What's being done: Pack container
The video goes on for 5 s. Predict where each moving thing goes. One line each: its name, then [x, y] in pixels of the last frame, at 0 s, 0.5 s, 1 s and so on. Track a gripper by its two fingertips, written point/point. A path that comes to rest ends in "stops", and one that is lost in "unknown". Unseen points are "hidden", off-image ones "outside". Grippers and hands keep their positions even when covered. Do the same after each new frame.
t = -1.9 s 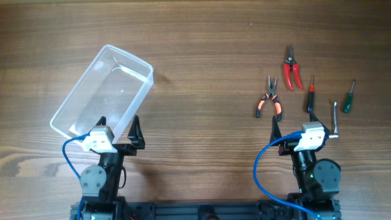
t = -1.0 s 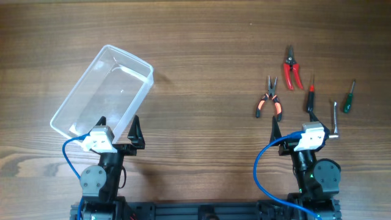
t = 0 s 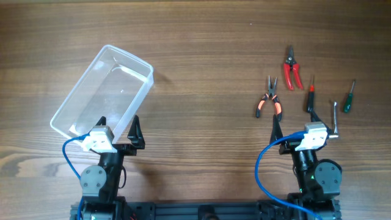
clear plastic container: [103, 98] [103, 98] [103, 98] [103, 98] [103, 98] [105, 96] [106, 95] [120, 91] [143, 86] [186, 92] [194, 93]
robot's left gripper: [105, 117]/[136, 116] [93, 117]/[124, 108] [82, 125]/[111, 103] [57, 137]/[74, 104] [68, 143]/[84, 115] [76, 147]/[92, 122] [81, 140]/[87, 131] [86, 134]/[86, 134] [89, 126]/[89, 126] [137, 105]/[137, 105] [152, 106]/[152, 106]
robot's right gripper: [275, 116]/[309, 112] [268, 109]/[298, 106] [262, 92]/[291, 94] [267, 94]/[298, 97] [268, 94]/[299, 96] [268, 96]/[299, 97] [268, 97]/[300, 98] [268, 97]/[300, 98] [269, 96]/[301, 98] [299, 72]/[335, 82] [306, 76]/[342, 88]

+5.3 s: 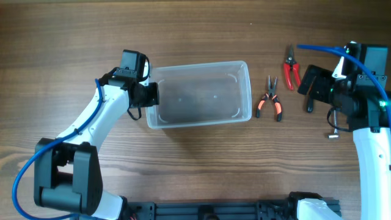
clear plastic container: [199, 94] [197, 88] [195, 82] stops
robot's left gripper: [152, 98]/[152, 98] [149, 90]/[150, 90] [139, 93]/[156, 92] [118, 74]/[150, 71] [82, 90]/[110, 71] [84, 91]/[112, 72] stops
robot's right gripper: [305, 78]/[341, 90] [305, 81]/[341, 92] [305, 81]/[341, 92] [306, 93]/[341, 109] [289, 83]/[320, 96] [273, 103]/[302, 107] [270, 106]/[298, 107] [270, 103]/[297, 102] [270, 107]/[294, 106] [280, 107]/[288, 106] [283, 107]/[285, 106]

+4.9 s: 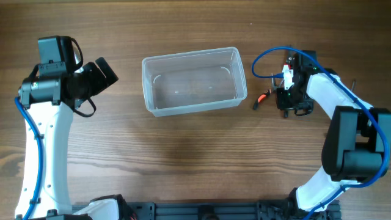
clear plastic container: [194, 81] [194, 81] [194, 81] [194, 81] [194, 81] [194, 81] [194, 81] [194, 81] [194, 81] [196, 85] [199, 92]
orange and black pliers: [272, 96] [274, 95] [280, 68] [219, 58] [205, 72] [195, 83] [189, 93] [186, 89] [184, 76] [188, 86] [190, 97]
red-handled snips: [292, 68] [296, 66] hidden hidden [299, 65] stops
robot's right gripper: [283, 106]/[286, 106] [283, 106]/[285, 106] [291, 78]/[293, 78] [234, 62]/[236, 60] [216, 72]/[218, 69] [207, 80]/[207, 78] [201, 89]/[201, 87] [195, 71]/[195, 68] [198, 59]/[198, 56] [203, 86]/[203, 84] [202, 93]/[202, 89]

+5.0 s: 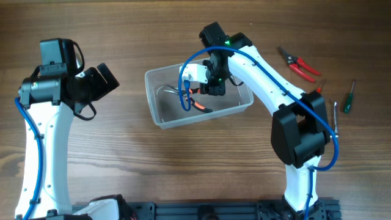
orange and black pliers: [190, 97] [192, 103] stops
robot's left gripper: [86, 99]/[113, 80] [86, 99]/[113, 80] [86, 99]/[113, 80] [86, 101]/[114, 82] [86, 102]/[114, 83] [86, 102]/[114, 83] [86, 99]/[114, 81] [117, 90]/[148, 84] [164, 86]/[164, 86] [168, 86]/[168, 86] [159, 72]/[159, 72]
robot's right gripper: [203, 93]/[203, 89] [198, 86]/[199, 83] [224, 79]/[224, 79] [231, 94]/[231, 94] [232, 106]/[232, 106] [231, 114]/[231, 114] [207, 98]/[207, 98] [220, 51]/[220, 51] [259, 27]/[259, 26] [260, 35]/[261, 35] [260, 36]/[261, 36]

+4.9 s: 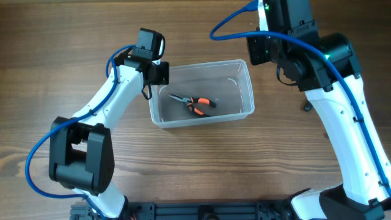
robot's left gripper: [158, 74]/[158, 74] [158, 69]/[159, 69] [150, 68]/[169, 70] [104, 66]/[140, 62] [73, 95]/[103, 75] [76, 95]/[105, 75] stops
robot's right gripper: [260, 36]/[261, 36] [261, 36]/[261, 36] [259, 39]/[264, 38] [262, 51]/[279, 50] [313, 52]/[343, 51] [298, 69]/[319, 61] [290, 73]/[308, 63] [285, 77]/[303, 67] [283, 83]/[299, 75] [291, 79]/[294, 78] [291, 78]/[293, 78]

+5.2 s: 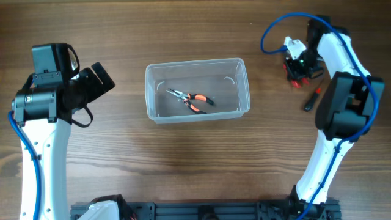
red-handled snips: [296, 66] [236, 32] [195, 81] [198, 83] [201, 85] [203, 86] stops
robot's right gripper: [288, 77]/[290, 77] [239, 50]/[241, 48] [208, 91]/[208, 89] [206, 105]/[210, 88] [224, 55]/[236, 44] [314, 60]/[333, 76] [302, 82]/[319, 99] [304, 86]/[324, 103] [300, 92]/[321, 106] [305, 95]/[315, 102] [310, 98]/[311, 99]

